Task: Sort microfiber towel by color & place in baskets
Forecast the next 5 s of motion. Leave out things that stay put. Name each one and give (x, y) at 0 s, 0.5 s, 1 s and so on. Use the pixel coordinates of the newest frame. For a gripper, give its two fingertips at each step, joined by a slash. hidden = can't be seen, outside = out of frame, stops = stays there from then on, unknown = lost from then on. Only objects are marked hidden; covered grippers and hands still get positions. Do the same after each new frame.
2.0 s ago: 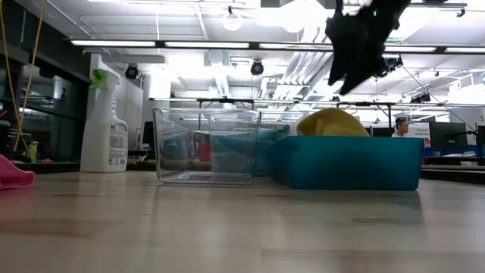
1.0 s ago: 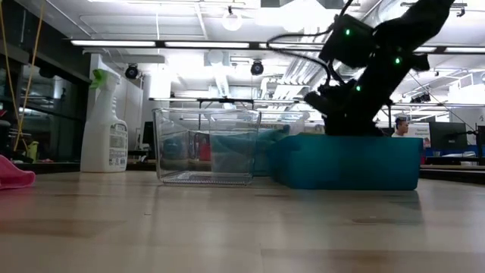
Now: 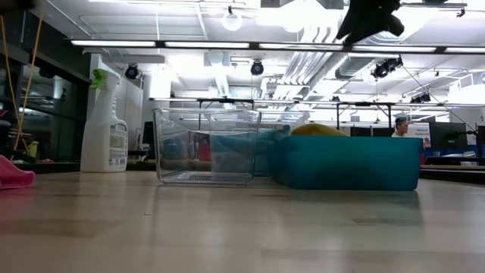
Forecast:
yellow microfiber towel: hidden hidden (4, 74) (198, 23) (313, 37) (330, 72) (331, 107) (332, 143) (332, 143) (333, 150) (332, 152)
robot's left gripper: outside outside outside outside outside (321, 57)/(321, 57) (319, 114)/(321, 113) (324, 95)/(337, 84) (261, 30)/(269, 16) (209, 14)/outside outside
robot's right gripper: (337, 40)/(343, 46) (335, 50)/(353, 65) (338, 47)/(356, 63) (342, 16)/(359, 37) (342, 11)/(360, 31) (350, 4)/(367, 25) (349, 4)/(366, 25) (344, 8)/(361, 29) (359, 82)/(374, 96) (325, 120)/(325, 120) (327, 158)/(328, 158)

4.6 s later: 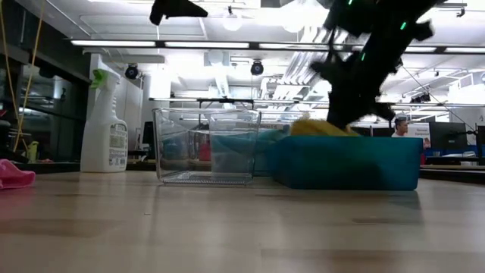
pink microfiber towel: hidden hidden hidden hidden hidden hidden (323, 39) (224, 77) (210, 134) (195, 152) (193, 152)
robot's left gripper: (207, 13)/outside outside outside outside outside outside outside outside outside outside (137, 42)/(151, 26)
robot's right gripper: (324, 135)/(325, 135) (323, 139)/(323, 139) (355, 55)/(358, 59) outside outside outside outside (233, 41)/(233, 42) (208, 65)/(219, 81) (218, 51)/(236, 76) (232, 43)/(248, 65)

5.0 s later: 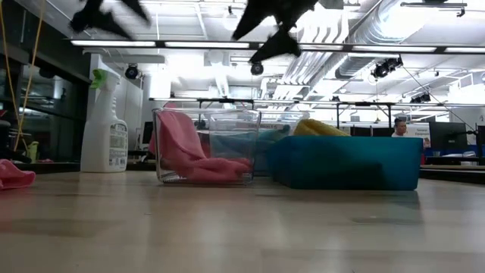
pink microfiber towel: (193, 152) (194, 152) (194, 152) (195, 152) (204, 155) (208, 161) stops
pink microfiber towel: (11, 175) (11, 175) (11, 175) (11, 175) (11, 175) (11, 175) (11, 175) (11, 175) (11, 175) (17, 179) (128, 113)
robot's left gripper: (137, 42)/(151, 26) (118, 137)/(137, 132) (143, 169)/(143, 169) (173, 147)/(173, 147) (180, 105)/(180, 105) (195, 41)/(195, 41) outside outside outside outside outside
robot's right gripper: (232, 43)/(248, 65) outside/(295, 21) outside/(303, 22) outside/(303, 21) outside/(303, 20) outside/(302, 20) outside/(302, 20) (291, 3)/(304, 22) (293, 5)/(306, 24) (294, 6)/(307, 25) (298, 11)/(311, 28)

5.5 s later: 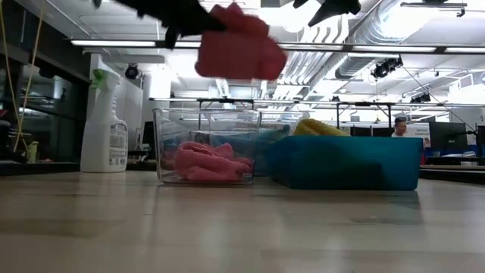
pink microfiber towel: (239, 47) (223, 102) (218, 148) stops
robot's left gripper: (223, 30)/(223, 30) (209, 79)/(209, 78) (199, 88)/(205, 79) (173, 13)/outside (137, 31)/(136, 20) (128, 57)/(128, 57) stops
robot's right gripper: (295, 9)/(308, 26) (294, 10)/(309, 26) (295, 9)/(310, 25) (339, 16)/(351, 30) (393, 26)/(396, 35) (403, 14)/(403, 14) (383, 27)/(383, 27) (390, 31)/(390, 31) (387, 67)/(387, 67) stops

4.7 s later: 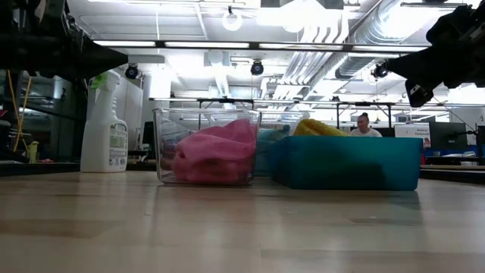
robot's left gripper: (129, 60)/(129, 60) (127, 63)/(127, 63) (111, 54)/(111, 54) stops

